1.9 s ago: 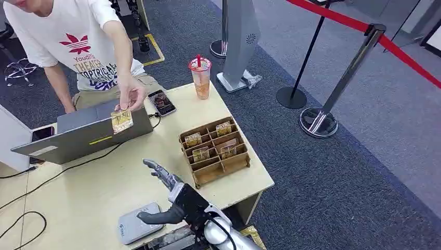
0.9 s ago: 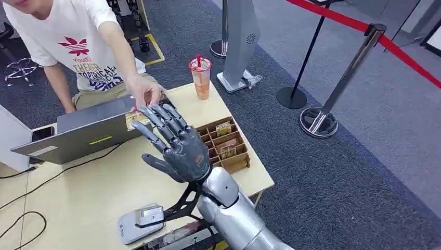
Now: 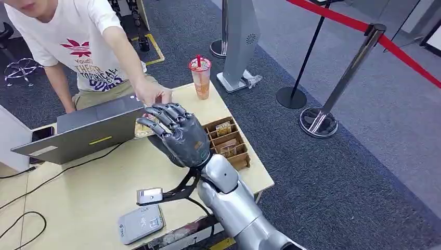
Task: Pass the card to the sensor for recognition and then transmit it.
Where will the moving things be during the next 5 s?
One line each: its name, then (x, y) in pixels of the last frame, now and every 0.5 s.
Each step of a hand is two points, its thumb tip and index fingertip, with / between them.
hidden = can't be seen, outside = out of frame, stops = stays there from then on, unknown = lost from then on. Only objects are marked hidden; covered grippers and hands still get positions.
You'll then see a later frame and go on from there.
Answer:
gold hotel key card: (148, 126) (154, 126) (155, 128) (140, 149) (130, 185) (130, 215) (139, 218) (149, 217) (152, 211) (153, 184) (153, 158)
robot hand: (149, 136)/(138, 120) (154, 132)/(148, 124) (160, 127)/(157, 120) (150, 142)/(148, 133) (137, 174)/(135, 165) (133, 204)/(131, 195) (141, 208)/(139, 200) (151, 209)/(148, 201) (156, 203)/(153, 195) (159, 177)/(156, 169) (162, 150)/(159, 142)
human hand on the right: (148, 112)/(158, 110) (156, 114)/(167, 112) (131, 88)/(139, 88) (134, 84)/(141, 86) (150, 92)/(156, 95) (151, 91)/(156, 94) (150, 89)/(155, 91) (148, 81)/(153, 86) (151, 80)/(159, 91) stops

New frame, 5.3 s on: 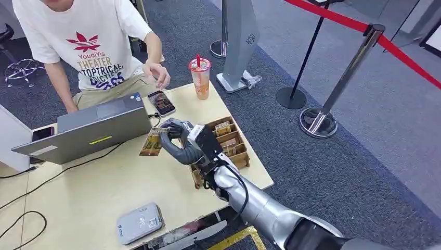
gold hotel key card: (154, 142) (149, 122) (144, 103) (150, 106) (160, 113) (162, 113) (172, 103) (183, 92) stops
robot hand: (163, 135)/(161, 126) (155, 120)/(151, 113) (148, 106)/(142, 99) (155, 109)/(150, 102) (168, 115)/(163, 108) (166, 122)/(163, 97) (165, 128)/(167, 94) (165, 133)/(172, 93) (188, 135)/(185, 113) (204, 143)/(201, 123) (208, 155)/(203, 127)
human hand on the right: (151, 81)/(159, 86) (149, 84)/(156, 90) (148, 87)/(152, 93) (155, 93)/(158, 101) (168, 102)/(166, 111) (167, 107)/(169, 111) (160, 101)/(164, 104) (152, 94)/(159, 97) (160, 91)/(166, 95) (170, 90)/(175, 94) (172, 89)/(178, 92)

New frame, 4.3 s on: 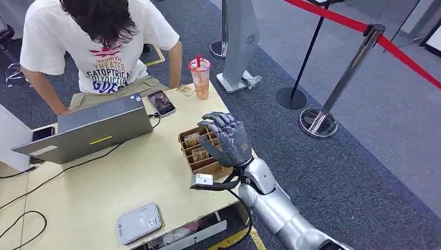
robot hand: (201, 139)/(198, 124) (208, 149)/(205, 122) (208, 164)/(201, 135) (213, 167)/(206, 147) (215, 164)/(208, 145) (210, 156)/(203, 138) (212, 153)/(205, 139) (218, 155)/(215, 141) (223, 157)/(220, 144) (227, 160)/(222, 147) (227, 160)/(222, 147)
human hand on the right: (170, 90)/(174, 94) (171, 90)/(176, 93) (173, 89)/(180, 91) (171, 89)/(178, 92) (168, 88)/(174, 93) (166, 89)/(171, 93) (166, 89)/(171, 93) (150, 88)/(159, 97) (147, 89)/(156, 97) (153, 91)/(159, 96) (155, 92)/(160, 95)

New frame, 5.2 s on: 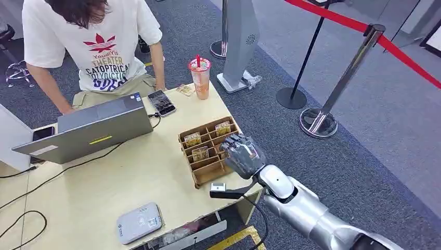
robot hand: (226, 160)/(221, 146) (223, 156)/(218, 143) (222, 155)/(218, 144) (224, 156)/(220, 145) (225, 153)/(221, 145) (225, 153)/(222, 145) (225, 154)/(219, 136) (226, 155)/(218, 133) (228, 152)/(222, 137) (232, 149)/(227, 137) (235, 147)/(231, 135)
human hand on the right: (156, 92)/(161, 95) (147, 82)/(153, 85) (152, 87)/(167, 95) (150, 87)/(162, 99) (147, 84)/(157, 96) (148, 82)/(159, 94) (149, 82)/(160, 96) (151, 78)/(164, 94) (152, 85)/(161, 93) (153, 89)/(160, 93) (156, 84)/(163, 91)

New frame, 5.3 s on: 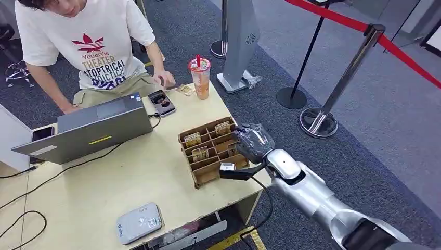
human hand on the right: (158, 82)/(165, 89) (152, 92)/(158, 95) (152, 90)/(163, 98) (152, 89)/(164, 99) (150, 90)/(159, 97) (149, 91)/(155, 95) (149, 92)/(155, 95) (151, 91)/(157, 94) (154, 90)/(159, 93) (157, 88)/(162, 92) (159, 87)/(165, 92)

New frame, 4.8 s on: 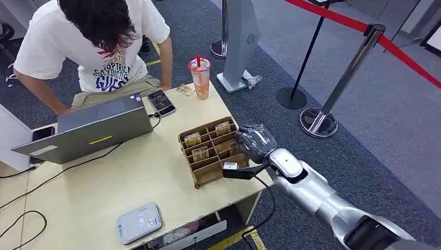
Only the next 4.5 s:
gold hotel key card: (236, 148) (236, 148) (236, 148) (236, 148) (236, 148) (236, 147) (234, 141) (232, 132) (232, 117) (233, 100)
wooden compartment organizer: (214, 151) (214, 151) (214, 151) (214, 151) (214, 151) (213, 150) (212, 147) (210, 143) (209, 140) (209, 138)
robot hand: (240, 144)/(237, 136) (239, 144)/(236, 131) (239, 144)/(236, 133) (240, 144)/(238, 135) (241, 145)/(238, 135) (239, 143)/(236, 134) (237, 136)/(234, 127) (234, 127)/(231, 119) (235, 112)/(231, 104) (238, 92)/(234, 84)
human hand on the right: (158, 88)/(164, 92) (160, 87)/(166, 92) (160, 87)/(166, 92) (157, 88)/(163, 93) (154, 88)/(161, 93) (152, 88)/(158, 93) (154, 88)/(161, 93) (156, 88)/(162, 93) (163, 83)/(172, 87) (175, 75)/(189, 78)

